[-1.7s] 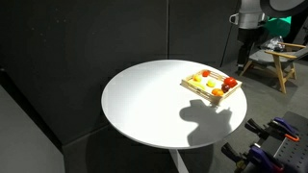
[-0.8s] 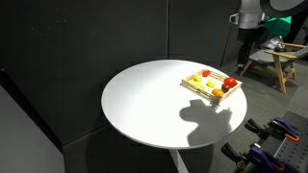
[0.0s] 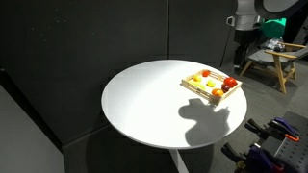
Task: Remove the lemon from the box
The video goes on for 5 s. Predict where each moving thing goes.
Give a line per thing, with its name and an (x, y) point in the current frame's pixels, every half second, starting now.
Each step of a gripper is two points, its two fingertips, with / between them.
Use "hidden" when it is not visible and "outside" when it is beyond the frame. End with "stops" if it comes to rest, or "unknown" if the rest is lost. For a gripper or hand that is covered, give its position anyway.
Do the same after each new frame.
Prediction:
gripper: (243, 62)/(237, 71) (234, 61)/(227, 68) (226, 59)/(218, 65) (223, 58)/(213, 63) (226, 60)/(215, 64) (228, 64)/(217, 68) (226, 68)/(215, 72) (224, 70)/(214, 74) stops

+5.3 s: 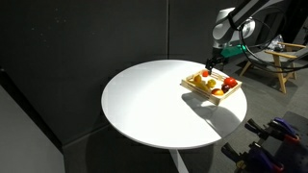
yellow lemon: (211, 83) (211, 83) (211, 83) (211, 83) (211, 83) (211, 83) (211, 83) (211, 83) (212, 83) (212, 81) (212, 76)
gripper: (221, 71)/(210, 74) (219, 70)/(208, 74) (217, 70)/(208, 74) (218, 71)/(209, 75) (218, 73)/(210, 78) (218, 75)/(210, 80) (217, 76)/(209, 80) (217, 78)/(209, 82) (215, 80)/(210, 82) (215, 78)/(210, 81) (214, 74)/(210, 76)

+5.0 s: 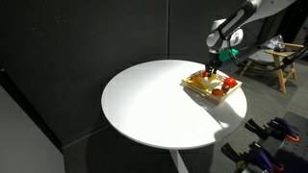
yellow lemon: (212, 76) (208, 74) (204, 73) (200, 73) (198, 77) (197, 82) (198, 86) stops
gripper: (214, 74)/(210, 76) (211, 69)/(206, 72) (206, 68)/(201, 71) (203, 70)/(199, 73) (200, 74)/(196, 77) (199, 79)/(196, 82) (200, 83)/(196, 86) stops

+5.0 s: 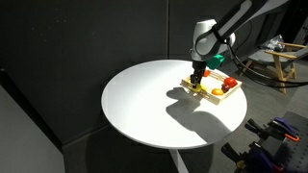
yellow lemon: (197, 88) (194, 89) (191, 91) (188, 94) (187, 97) (185, 98) (185, 100) stops
gripper: (199, 84)/(195, 87) (197, 85)/(193, 88) (193, 86)/(189, 90) (190, 90)/(186, 94) (189, 93)/(185, 97) (187, 93)/(184, 98) (188, 92)/(183, 98) (189, 91)/(182, 98) (189, 89)/(183, 96) (191, 83)/(185, 90) (200, 77)/(191, 83)

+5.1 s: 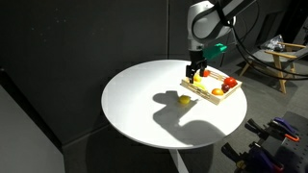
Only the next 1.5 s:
gripper: (202, 76)/(192, 82) (209, 74)/(199, 80) stops

